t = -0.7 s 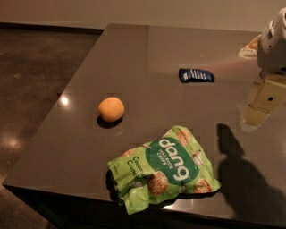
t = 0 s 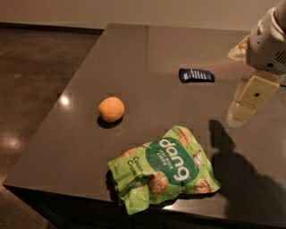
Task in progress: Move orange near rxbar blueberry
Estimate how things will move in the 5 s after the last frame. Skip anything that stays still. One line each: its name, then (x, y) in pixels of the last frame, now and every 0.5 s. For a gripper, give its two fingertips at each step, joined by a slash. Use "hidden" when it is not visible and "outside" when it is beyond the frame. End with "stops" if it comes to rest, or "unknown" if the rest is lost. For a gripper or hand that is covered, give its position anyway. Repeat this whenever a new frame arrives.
orange: (111, 110) (111, 110) (111, 110) (111, 110) (111, 110) (111, 110) (114, 108) (117, 105) (132, 95) (152, 83) (160, 78)
robot gripper: (233, 124)/(230, 55) (196, 121)/(203, 58) (160, 117)/(177, 61) (132, 127)/(149, 75) (116, 133)/(130, 85) (103, 133)/(118, 87) (102, 127)/(114, 89) (106, 118)/(114, 91) (122, 106)/(128, 83) (141, 93)/(149, 71) (149, 87)/(157, 67)

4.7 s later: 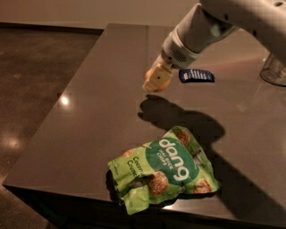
orange: (158, 80) (161, 77) (165, 74) (169, 71) (173, 70) (178, 71) (182, 74) (189, 73) (196, 75) (200, 77) (202, 79)
robot gripper: (147, 89)/(155, 68) (150, 86)/(158, 66) (153, 83)/(161, 64) (157, 79)/(165, 61) (161, 77)/(169, 60) (166, 78)/(174, 61) (171, 81)/(178, 64) (177, 80)/(185, 64) (183, 81)/(192, 65) (187, 83)/(195, 68) (189, 85)/(197, 68)

